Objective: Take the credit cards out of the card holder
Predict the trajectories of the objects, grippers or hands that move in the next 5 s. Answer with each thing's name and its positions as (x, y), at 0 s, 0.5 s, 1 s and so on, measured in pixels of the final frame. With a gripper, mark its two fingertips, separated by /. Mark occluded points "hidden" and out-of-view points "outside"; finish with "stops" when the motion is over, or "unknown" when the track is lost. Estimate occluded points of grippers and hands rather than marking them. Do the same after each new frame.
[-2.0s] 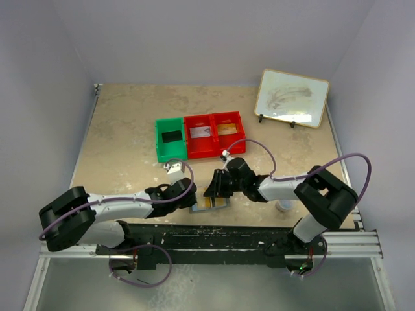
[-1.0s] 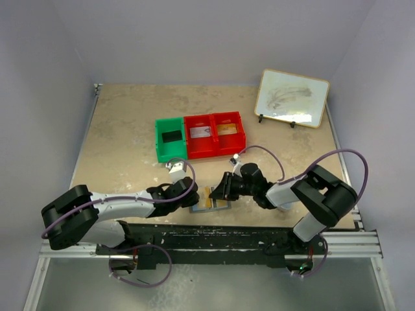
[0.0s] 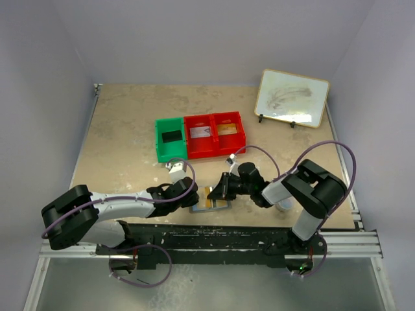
gold credit card: (206, 198) (208, 197) (208, 197) (207, 197) (208, 196) (210, 195) (212, 194) (214, 191) (220, 185) (227, 174) (234, 168)
robot's left gripper: (196, 197)/(198, 196) (196, 197)/(198, 197) (198, 197)/(200, 197) (198, 197)/(200, 197) (198, 198)/(199, 197) (197, 198)/(199, 198) (196, 198)/(199, 198) (207, 194)/(211, 194) (204, 198)/(205, 198) stops
robot's right gripper: (208, 196)/(208, 196) (212, 195)/(212, 195) (210, 194)/(211, 194) (208, 195)/(210, 195) (207, 194)/(207, 194) (211, 192)/(211, 192) (216, 189)/(216, 189) (214, 190)/(214, 190) (221, 183)/(221, 183) (227, 171)/(227, 171) (235, 166)/(235, 166)

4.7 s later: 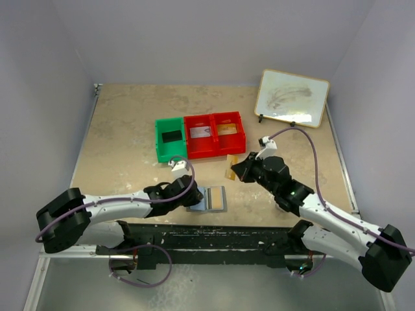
gold credit card: (231, 167) (236, 169) (239, 166) (239, 155) (239, 128) hidden hidden hidden hidden hidden hidden
robot's left gripper: (200, 196)/(202, 196) (202, 198)/(203, 198) (195, 197)/(197, 197) (184, 183)/(195, 181) (168, 182)/(183, 178) (165, 189)/(181, 184) (164, 188)/(180, 183) (163, 189)/(179, 184) (160, 189)/(177, 185) stops
robot's right gripper: (232, 166)/(232, 166) (237, 168)/(237, 168) (239, 162)/(239, 162) (240, 156)/(240, 156) (242, 132)/(242, 132) (229, 128)/(229, 128) (226, 125)/(226, 125) (227, 123)/(227, 123) (228, 124)/(228, 123) (228, 127)/(229, 124) (230, 130)/(232, 124)

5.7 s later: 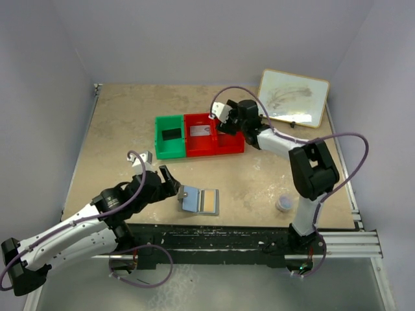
robot's left gripper: (162, 189)/(179, 184) (186, 195)/(198, 193) (184, 201)/(196, 200) (182, 202)/(194, 201) (180, 202)/(192, 200) (187, 202)/(196, 201) (192, 199)/(199, 196) (195, 201)/(196, 200) stops
robot's right gripper: (225, 124)/(232, 109) (222, 128)/(232, 123) (214, 171)/(221, 169) (207, 185)/(212, 183) (204, 197)/(208, 196) (206, 201)/(210, 200) (206, 201)/(209, 200) (206, 200)/(209, 200) stops

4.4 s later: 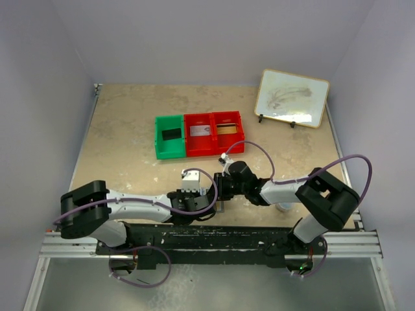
grey and blue card holder: (205, 200) hidden hidden (204, 200) (204, 199) (200, 200) (199, 199) (210, 196) stops
gold card with black stripe: hidden hidden hidden (213, 200) (213, 199) (213, 199) hidden hidden (205, 195) stops
robot's left gripper: (192, 201)/(194, 201) (193, 199)/(195, 199) (192, 199)/(193, 199) (192, 193)/(196, 193) (189, 180)/(199, 180) (200, 181)/(209, 182) (190, 191)/(198, 191) (206, 207)/(213, 207) (203, 201)/(211, 201) (197, 189)/(203, 189) (202, 191)/(207, 191)
robot's right gripper: (205, 197)/(209, 197) (205, 197)/(209, 197) (205, 197)/(208, 197) (204, 196)/(208, 196) (213, 194)/(219, 193) (211, 218)/(217, 216) (210, 201)/(218, 201) (203, 179)/(212, 178) (211, 170)/(220, 168) (211, 190)/(217, 190) (211, 192)/(216, 192)

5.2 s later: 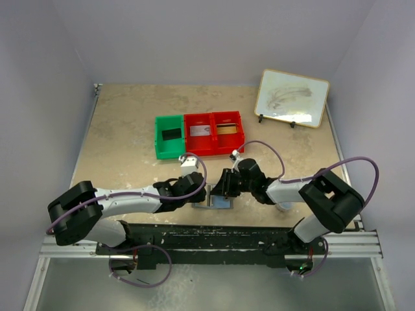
robot's left gripper: (200, 192)/(205, 192) (198, 196)/(201, 196) (198, 196)/(200, 196) (197, 197)/(198, 197) (198, 197)/(199, 197) (200, 193)/(205, 193) (203, 191)/(210, 190) (203, 193)/(208, 193) stops

